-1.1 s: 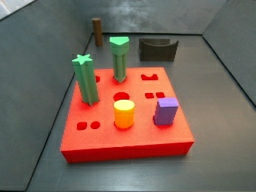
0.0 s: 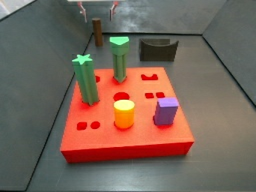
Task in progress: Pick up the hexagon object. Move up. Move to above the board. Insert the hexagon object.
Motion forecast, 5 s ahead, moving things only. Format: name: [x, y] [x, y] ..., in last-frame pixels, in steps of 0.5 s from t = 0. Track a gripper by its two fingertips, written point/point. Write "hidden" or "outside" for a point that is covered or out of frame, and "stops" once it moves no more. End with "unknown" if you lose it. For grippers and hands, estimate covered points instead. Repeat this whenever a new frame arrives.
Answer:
brown hexagonal peg: [98, 32] [97, 32] [96, 32] [95, 32] [94, 30] [93, 21] [88, 13] [81, 4] hidden hidden hidden
gripper: [111, 22]/[89, 23] [110, 29]/[88, 30] [100, 29]/[91, 30] [100, 29]/[90, 30] [99, 26]/[89, 27] [98, 17]/[88, 18] [93, 10]/[82, 10] outside outside outside outside

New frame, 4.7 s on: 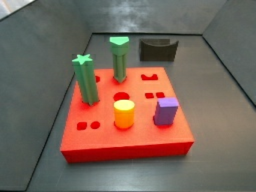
brown hexagonal peg: hidden hidden hidden hidden hidden hidden [92, 49] [92, 58] [91, 60] stops
gripper: outside outside outside outside outside [93, 22]/[74, 21] [103, 46]/[86, 45] [102, 56]/[86, 56] [103, 55]/[87, 55] [99, 58]/[83, 57] [106, 61]/[90, 60]

